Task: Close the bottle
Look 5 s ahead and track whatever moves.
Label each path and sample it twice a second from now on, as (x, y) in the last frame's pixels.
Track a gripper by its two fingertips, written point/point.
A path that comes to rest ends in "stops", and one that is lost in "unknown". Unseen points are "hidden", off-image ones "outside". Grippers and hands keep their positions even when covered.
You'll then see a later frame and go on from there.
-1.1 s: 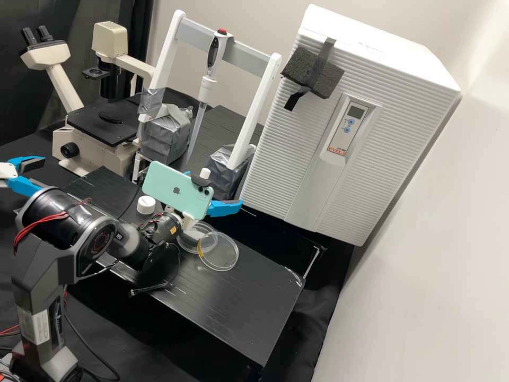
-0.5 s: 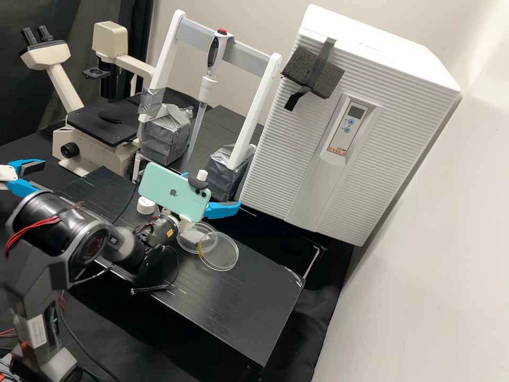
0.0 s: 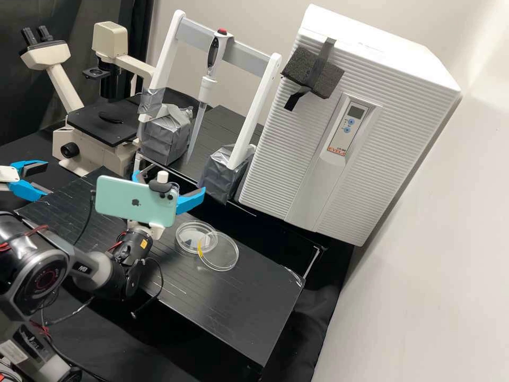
robot's right gripper: (203, 194)/(132, 177) (184, 202)/(108, 192) (158, 198)/(138, 194) (162, 198)/(142, 193) (164, 199)/(144, 194) (165, 199)/(145, 194) (164, 199)/(144, 194) (170, 165)/(150, 161) (182, 173)/(164, 168) stops

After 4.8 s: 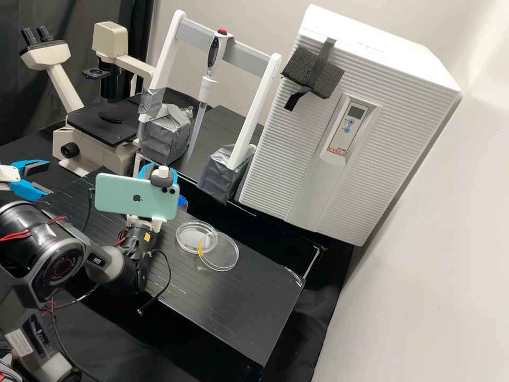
white bottle cap: (158, 177) (166, 172) (172, 177) (172, 177) (172, 177) (172, 177) (172, 178) (172, 180) (172, 181) stops
robot's right gripper: (171, 169)/(150, 165) (182, 171)/(163, 167) (185, 173)/(167, 169) (185, 174)/(166, 169) (183, 176)/(165, 171) (184, 177)/(165, 172) (183, 181)/(165, 176) (202, 195)/(136, 176) (200, 191)/(132, 174) (195, 182)/(125, 170) (202, 182)/(134, 166)

